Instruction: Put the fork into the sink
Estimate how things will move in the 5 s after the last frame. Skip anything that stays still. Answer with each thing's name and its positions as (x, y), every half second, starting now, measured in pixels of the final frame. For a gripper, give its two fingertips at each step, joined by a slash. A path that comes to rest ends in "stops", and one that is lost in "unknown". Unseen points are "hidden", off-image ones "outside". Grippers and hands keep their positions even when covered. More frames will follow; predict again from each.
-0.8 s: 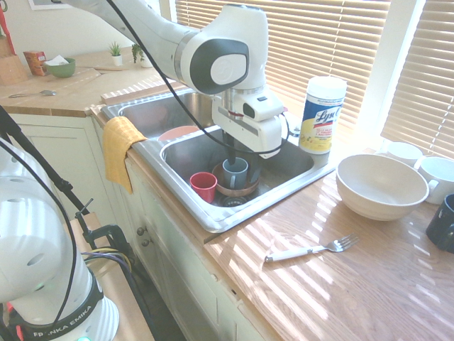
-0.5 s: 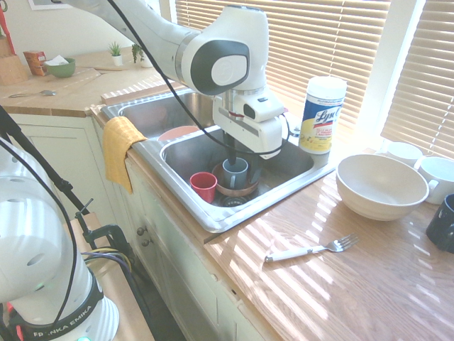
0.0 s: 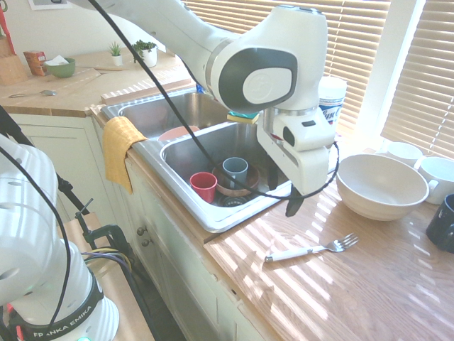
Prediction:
white-handled fork: (312, 249) (312, 249) (312, 249) (311, 248) (308, 243) (314, 222) (292, 158) (253, 137) (253, 157) (252, 177) (250, 187)
gripper: (292, 213)/(275, 189) (293, 248)/(278, 220) (292, 258)/(277, 229) (293, 255)/(281, 234) (293, 248)/(286, 237) (294, 244)/(293, 243) (286, 163)/(285, 162) (244, 138)/(243, 137) (244, 162)/(243, 162) (249, 182)/(248, 182) (243, 194)/(242, 194)

